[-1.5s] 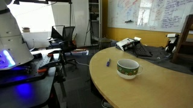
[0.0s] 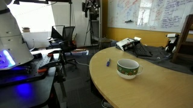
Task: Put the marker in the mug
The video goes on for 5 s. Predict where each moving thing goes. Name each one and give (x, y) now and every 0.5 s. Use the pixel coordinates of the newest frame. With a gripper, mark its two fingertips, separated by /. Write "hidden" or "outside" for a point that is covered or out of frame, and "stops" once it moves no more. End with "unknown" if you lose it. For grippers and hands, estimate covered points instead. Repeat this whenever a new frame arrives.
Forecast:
marker with blue cap: (108, 62) (108, 62) (108, 62) (108, 62) (108, 62) (108, 62) (108, 62) (108, 62) (109, 60) (111, 58) (108, 54)
gripper: (96, 15)/(87, 17) (98, 17)/(87, 19) (98, 17)/(87, 19) (104, 29)/(93, 29) (108, 45)/(98, 45) (110, 54)/(100, 53) (113, 59)/(104, 57) (110, 60)/(107, 59) (110, 57)/(108, 57) (113, 54)/(111, 54) (106, 50)/(105, 50)

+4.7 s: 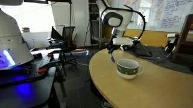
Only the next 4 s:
marker with blue cap: (112, 57) (106, 52) (107, 52) (109, 53) (114, 54) (120, 55) (123, 59) (124, 62) (125, 64)
gripper: (111, 53)/(109, 53) (104, 48)/(103, 48) (103, 47)/(101, 47) (105, 49)/(104, 49) (110, 45)/(109, 45) (116, 48)/(115, 48) (120, 54)/(118, 55) (121, 56)/(118, 57) (122, 50)/(116, 52)

